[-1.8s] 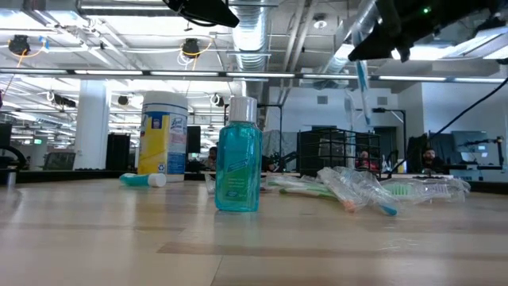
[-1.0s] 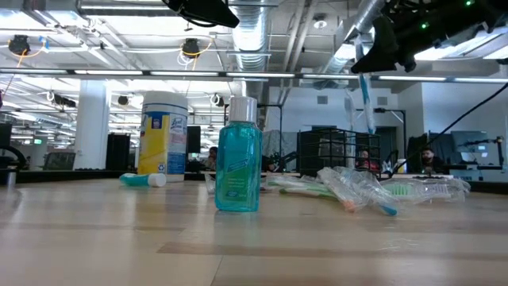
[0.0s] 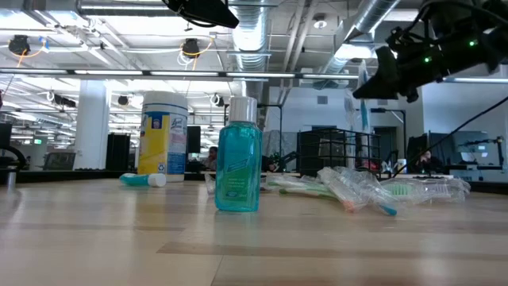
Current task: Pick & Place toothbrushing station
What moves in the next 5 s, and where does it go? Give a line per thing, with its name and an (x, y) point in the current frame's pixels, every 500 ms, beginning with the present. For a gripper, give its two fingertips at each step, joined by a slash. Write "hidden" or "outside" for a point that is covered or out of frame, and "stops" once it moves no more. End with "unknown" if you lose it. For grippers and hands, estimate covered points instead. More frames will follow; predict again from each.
blue toothbrush in clear wrapper: (365, 114) (364, 120) (363, 123) (361, 126) stops
robot's left gripper: (236, 25)/(237, 24) (236, 25)/(237, 24) (236, 25)/(237, 24) (236, 25)/(237, 25) (236, 25)/(237, 25) (236, 25)/(237, 25) (236, 25)/(237, 25) (245, 64)/(246, 63) (233, 131)/(234, 130) (221, 173)/(224, 173) (220, 177)/(225, 176)
robot's right gripper: (353, 95)/(354, 96) (352, 103)/(353, 103) (348, 108)/(349, 109) (348, 111)/(350, 112) (349, 112)/(351, 113) (349, 104)/(353, 107) (360, 80)/(364, 84) (360, 49)/(361, 55) (347, 51)/(348, 56) (341, 51)/(342, 56) (341, 52)/(342, 57)

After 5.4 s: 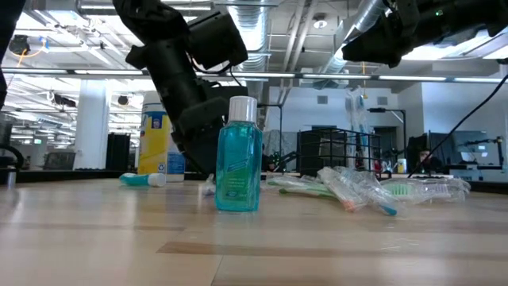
purple toothbrush in clear wrapper: (258, 184) (256, 182) (254, 180) (257, 118) (265, 88) (273, 58) (280, 32) (293, 37) (296, 34) stops
robot's left gripper: (221, 188)/(226, 189) (220, 192)/(221, 192) (215, 186)/(215, 187) (226, 127)/(227, 127) (257, 70)/(257, 69) (272, 47)/(273, 47) (278, 41)/(278, 41) (289, 52)/(290, 51) stops
robot's right gripper: (341, 52)/(342, 57) (341, 52)/(342, 57) (342, 52)/(342, 57) (342, 52)/(342, 57) (341, 49)/(342, 54) (339, 31)/(339, 38) (340, 11)/(339, 19) (330, 5)/(329, 12) (321, 0)/(320, 8) (320, 0)/(319, 2) outside

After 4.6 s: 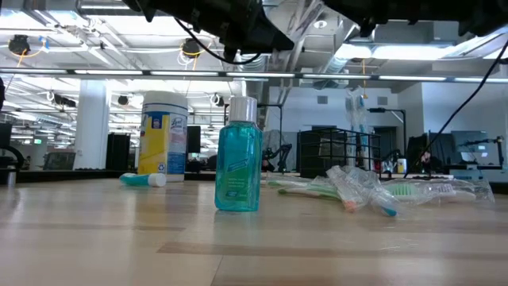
purple toothbrush in clear wrapper: (296, 34) (298, 34) (302, 32) (334, 40) (360, 52) (364, 77) (361, 86) (356, 94) (353, 100) (353, 106) (352, 114)
robot's left gripper: (291, 48)/(291, 48) (288, 53)/(291, 50) (277, 52)/(279, 49) (270, 62)/(273, 59) stops
robot's right gripper: outside outside outside (349, 23)/(349, 23) (361, 38)/(361, 38) (366, 60)/(366, 60) (360, 67)/(360, 67) (355, 69)/(355, 69) (350, 77)/(350, 77) (348, 86)/(348, 86) (347, 98)/(347, 98)

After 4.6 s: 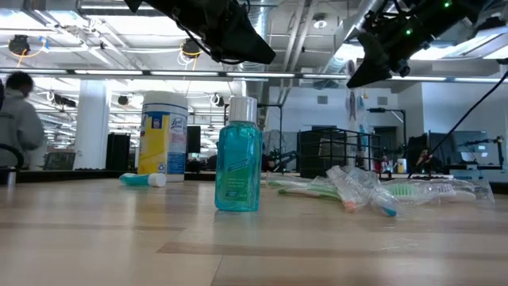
purple toothbrush in clear wrapper: (352, 107) (352, 116) (352, 124) (352, 130) (349, 133) stops
robot's left gripper: (271, 61)/(273, 58) (271, 61)/(273, 58) (271, 61)/(273, 58) (271, 61)/(273, 58) (271, 61)/(273, 58) (267, 67)/(269, 65) (264, 88)/(264, 87) (270, 132)/(269, 132) (272, 158)/(267, 161) (278, 170)/(270, 178) (275, 169)/(268, 177)
robot's right gripper: (348, 87)/(348, 87) (348, 101)/(348, 101) (347, 110)/(348, 110) (346, 109)/(348, 110) (343, 108)/(348, 110) (338, 78)/(343, 83) (338, 64)/(340, 70) (337, 56)/(338, 63) stops

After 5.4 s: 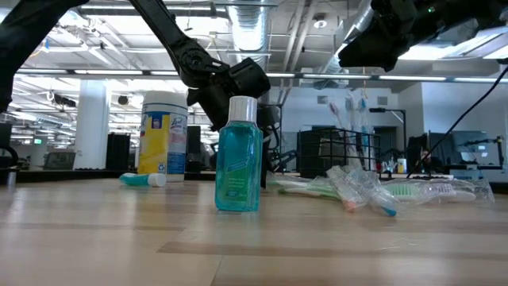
green toothbrush in clear wrapper: (292, 182) (292, 182) (292, 182) (288, 179) (279, 156) (265, 92) (270, 46) (271, 17) (271, 8) (283, 10) (305, 17)
robot's left gripper: (273, 180)/(267, 187) (269, 183)/(266, 187) (269, 185)/(269, 185) (257, 181)/(257, 181) (239, 158)/(239, 158) (238, 100)/(238, 100) (252, 58)/(252, 58) (260, 23)/(260, 23) (264, 6)/(264, 6) (280, 13)/(280, 13) (297, 24)/(297, 24)
robot's right gripper: (338, 57)/(339, 64) (338, 57)/(339, 64) (336, 62)/(337, 69) (332, 66)/(333, 72) (331, 63)/(332, 70) (328, 58)/(330, 65) (323, 41)/(325, 49) (320, 12)/(321, 21) outside outside outside

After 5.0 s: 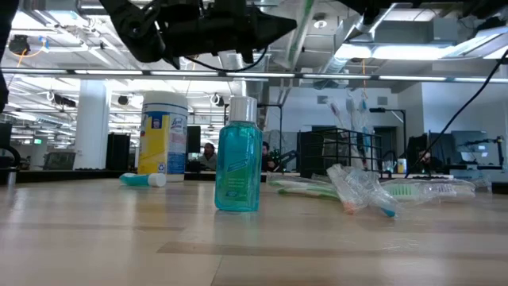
green toothbrush in clear wrapper: (305, 17) (314, 24) (316, 23) (314, 21) (320, 23) (339, 38) (355, 58) (370, 79) (369, 91) (368, 104) (365, 108)
robot's left gripper: (297, 24)/(297, 24) (308, 40)/(308, 40) (307, 36)/(307, 36) (307, 36)/(307, 36) (306, 39)/(307, 37) (290, 55)/(291, 52) (286, 61)/(286, 58) stops
robot's right gripper: outside outside outside outside outside (329, 21)/(330, 21) (343, 47)/(343, 47) (358, 62)/(358, 62) (360, 72)/(361, 72) (356, 84)/(357, 84) (352, 91)/(352, 92)

